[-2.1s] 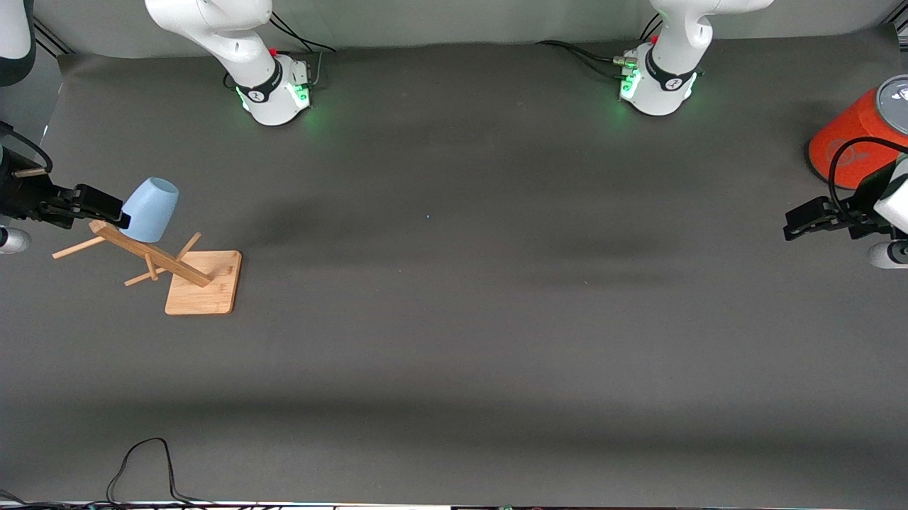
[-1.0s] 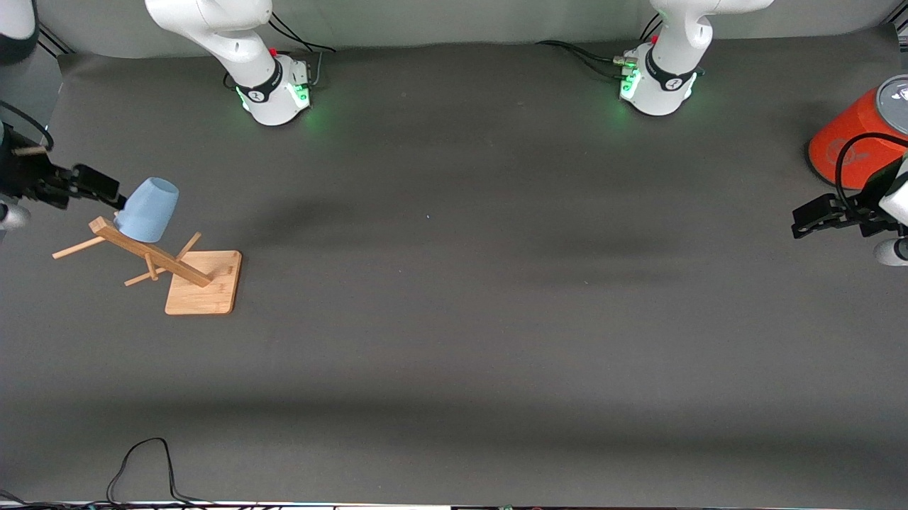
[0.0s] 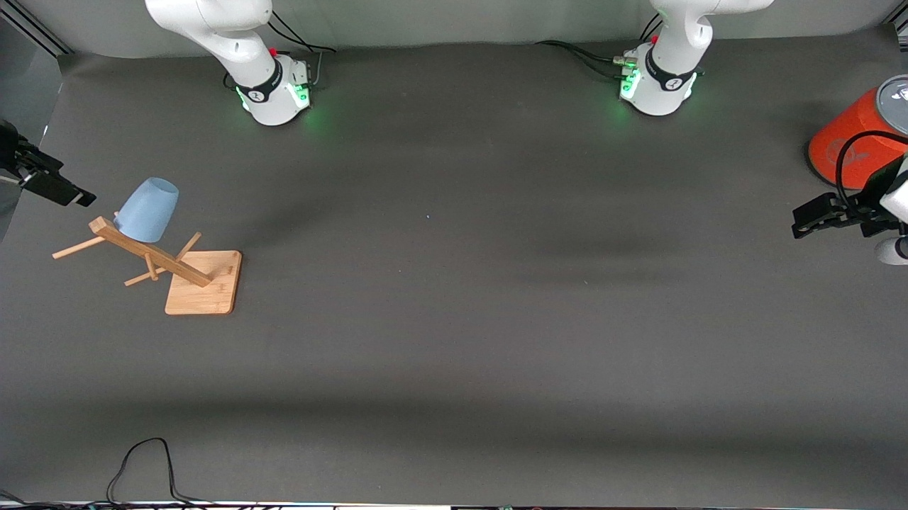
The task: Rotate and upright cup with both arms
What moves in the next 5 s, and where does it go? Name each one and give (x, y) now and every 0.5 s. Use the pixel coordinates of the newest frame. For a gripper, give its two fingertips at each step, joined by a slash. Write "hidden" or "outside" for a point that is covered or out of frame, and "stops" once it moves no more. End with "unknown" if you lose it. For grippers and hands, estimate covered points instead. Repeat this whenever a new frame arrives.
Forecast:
light blue cup: (149, 210) (149, 210) (150, 210) (150, 210) (150, 210) (145, 197) (178, 162) (269, 163) (376, 179) (458, 198) (485, 220)
robot's right gripper: (61, 170)/(91, 201) (91, 180)/(112, 216) (132, 196)/(151, 229) (145, 197)/(164, 229) (149, 200)/(165, 227) (146, 192)/(162, 219) (167, 150)/(183, 180) (279, 128)/(291, 162) (396, 160)/(401, 197) (457, 186)/(456, 219) (484, 212)/(479, 241)

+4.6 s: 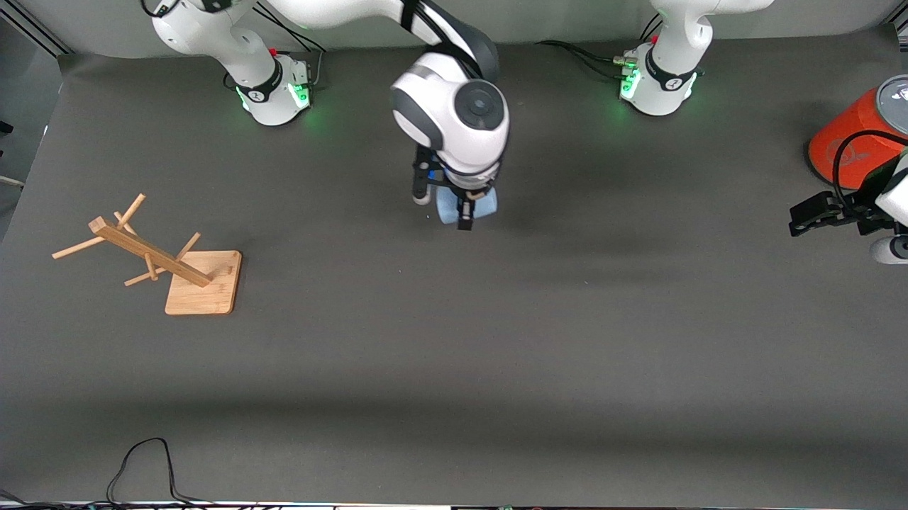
light blue cup: (467, 203) (489, 224) (493, 232) (495, 234) (495, 234) (494, 232) stops
robot's right gripper: (466, 191)/(463, 223) (486, 215)/(482, 244) (490, 222)/(487, 249) (491, 220)/(486, 252) (495, 219)/(491, 252) (481, 190)/(474, 228) (374, 168)/(377, 214) (220, 161)/(243, 205) (109, 174)/(150, 205) (49, 206)/(104, 217) (44, 215)/(101, 217)

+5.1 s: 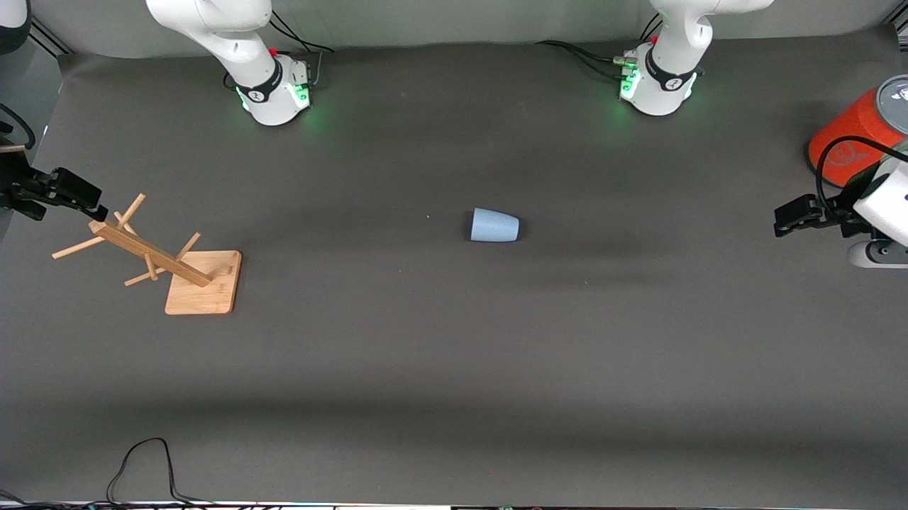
robot's left gripper: (779, 231)/(841, 232) (767, 228)/(830, 231) (714, 222)/(775, 232) (578, 194)/(634, 203) (495, 212)/(536, 220) (470, 226)/(502, 235) (467, 231)/(494, 242) (470, 235)/(492, 246) (482, 238)/(494, 247) (490, 245)/(491, 246) (501, 243)/(503, 244)
robot's right gripper: (45, 215)/(102, 217) (52, 216)/(108, 217) (69, 217)/(121, 216) stops

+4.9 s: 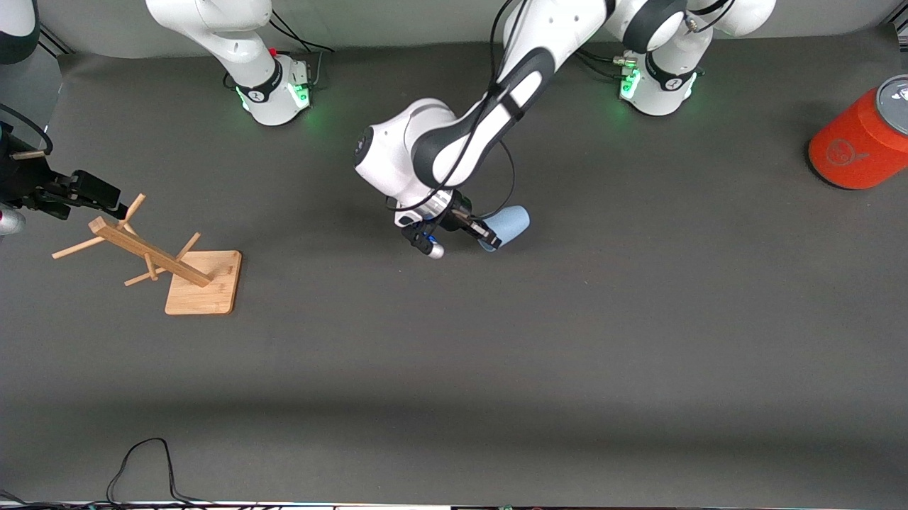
light blue cup: (502, 227) (535, 235) (559, 244) (583, 253) (566, 263) (508, 271) (482, 265) (483, 267) (480, 261) stops
robot's left gripper: (497, 243)/(498, 244) (552, 247)/(554, 248) (624, 230)/(628, 231) (645, 249)/(648, 250) (570, 277)/(573, 278) (523, 280)/(526, 280) (496, 271)/(498, 272) (498, 274)/(501, 274) (493, 270)/(497, 270) (478, 267)/(511, 268) (483, 280)/(525, 281)

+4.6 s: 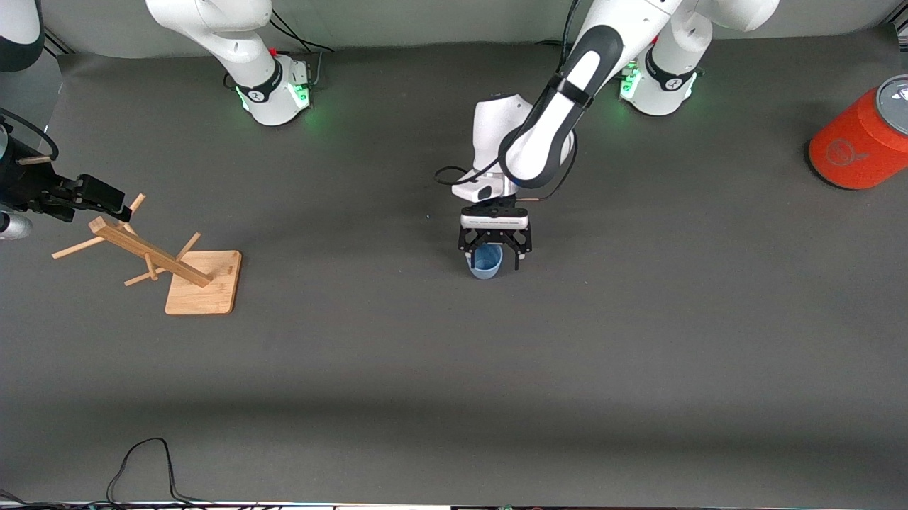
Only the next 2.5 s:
robot's left gripper: (475, 267)/(513, 269) (483, 282)/(526, 283) (492, 282)/(540, 282) (567, 283)/(622, 286) (651, 260)/(712, 263) (722, 206)/(785, 206)

